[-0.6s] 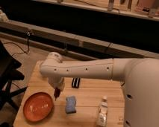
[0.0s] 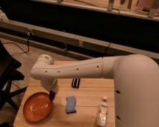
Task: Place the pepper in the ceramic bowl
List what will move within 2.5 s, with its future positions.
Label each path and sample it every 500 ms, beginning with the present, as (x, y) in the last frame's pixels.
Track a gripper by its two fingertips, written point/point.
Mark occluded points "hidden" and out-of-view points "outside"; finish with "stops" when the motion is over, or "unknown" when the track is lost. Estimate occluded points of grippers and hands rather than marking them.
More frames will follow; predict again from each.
dark red pepper: (52, 95) (49, 97) (48, 97) (47, 98) stops
robot's right gripper: (54, 93)/(53, 93) (52, 94)/(51, 94) (50, 95)/(49, 95) (50, 95)/(48, 95) (54, 96)/(42, 94) (54, 96)/(42, 94)

